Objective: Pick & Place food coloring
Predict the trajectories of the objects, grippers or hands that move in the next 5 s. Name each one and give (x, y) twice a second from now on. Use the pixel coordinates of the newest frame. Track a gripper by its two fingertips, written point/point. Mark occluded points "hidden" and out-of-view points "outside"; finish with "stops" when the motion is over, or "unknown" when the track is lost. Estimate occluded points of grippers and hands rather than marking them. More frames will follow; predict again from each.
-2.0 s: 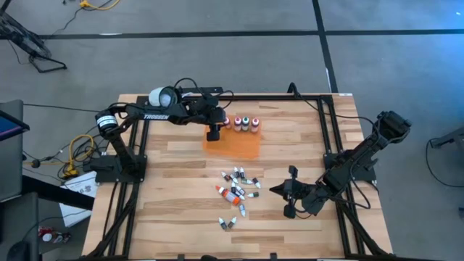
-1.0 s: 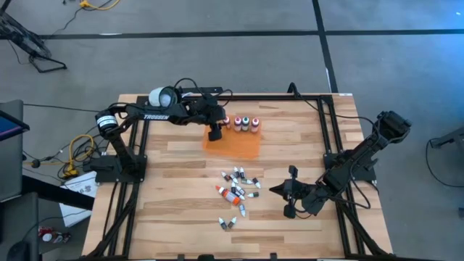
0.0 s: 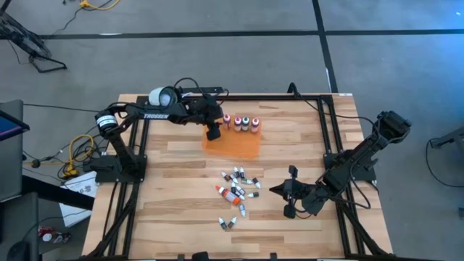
robot's left gripper: (220, 117)/(221, 124) (223, 123)/(224, 128) (226, 123)/(226, 127) (220, 123)/(221, 128) (215, 129)/(216, 134) (218, 128)/(219, 132) (218, 127)/(219, 131) (211, 119)/(212, 124) (192, 127)/(193, 132) (194, 136)/(195, 141) (197, 139)/(197, 144)

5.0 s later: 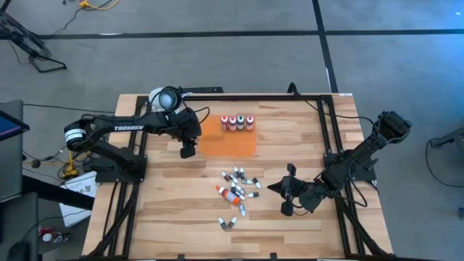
robot's left gripper: (197, 139)/(197, 144) (199, 141)/(199, 146) (199, 141)/(200, 146) (200, 143)/(200, 148) (200, 144)/(201, 149) (191, 136)/(192, 141) (202, 163)/(201, 169) (220, 189)/(217, 195) stops

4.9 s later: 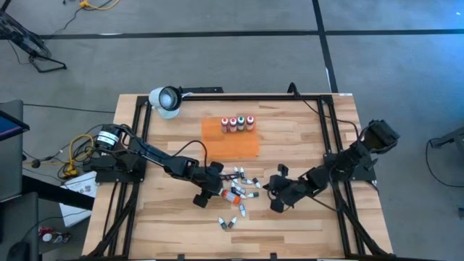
orange food coloring bottle: (228, 195) (228, 195) (223, 195) (210, 186) (204, 170) stops
robot's left gripper: (222, 187)/(219, 195) (222, 189)/(220, 194) (213, 189)/(211, 194) (201, 176)/(199, 181) (187, 163)/(185, 168) (194, 162)/(193, 168) (193, 161)/(190, 168) (196, 162)/(193, 170) (197, 165)/(195, 173) (197, 167)/(194, 175) (195, 168)/(192, 176)

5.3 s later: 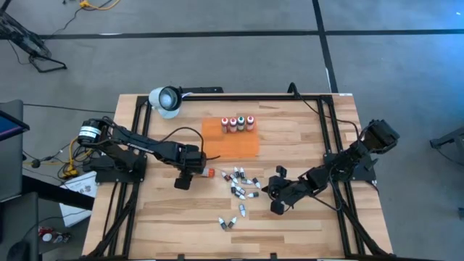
orange food coloring bottle: (202, 172) (202, 172) (198, 170) (192, 171) (184, 175) (179, 177) hidden hidden hidden (167, 184) (161, 187)
robot's left gripper: (195, 168)/(193, 176) (196, 167)/(194, 176) (195, 169)/(194, 173) (179, 167)/(178, 172) (180, 168)/(178, 174) (158, 166)/(157, 172) (156, 168)/(155, 174) (156, 166)/(154, 171) (160, 170)/(159, 176) (156, 179)/(155, 185) (154, 177)/(153, 184)

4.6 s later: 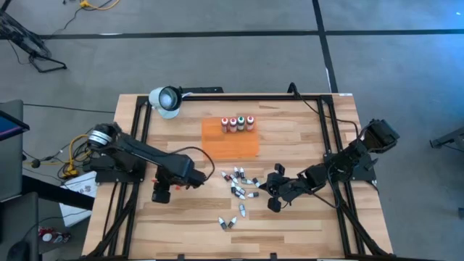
orange food coloring bottle: (167, 184) (160, 188) (153, 191) (150, 193) (151, 194) (150, 194) (146, 193) (144, 192) (145, 189) stops
robot's left gripper: (156, 180)/(155, 186) (152, 180)/(152, 187) (142, 190)/(142, 196) (139, 190)/(138, 196) (141, 191)/(140, 197) (141, 193)/(141, 199) (132, 192)/(132, 197) (132, 191)/(132, 197) (141, 180)/(140, 186) (152, 184)/(150, 190) (150, 184)/(147, 194)

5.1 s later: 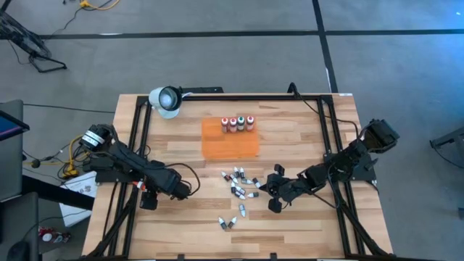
robot's left gripper: (146, 183)/(144, 193) (142, 180)/(139, 190) (142, 184)/(141, 189) (162, 192)/(161, 196) (166, 188)/(165, 195) (160, 183)/(159, 194) (159, 186)/(158, 191) (156, 188)/(156, 188) (157, 186)/(156, 191) (159, 186)/(158, 192) (158, 187)/(158, 188)

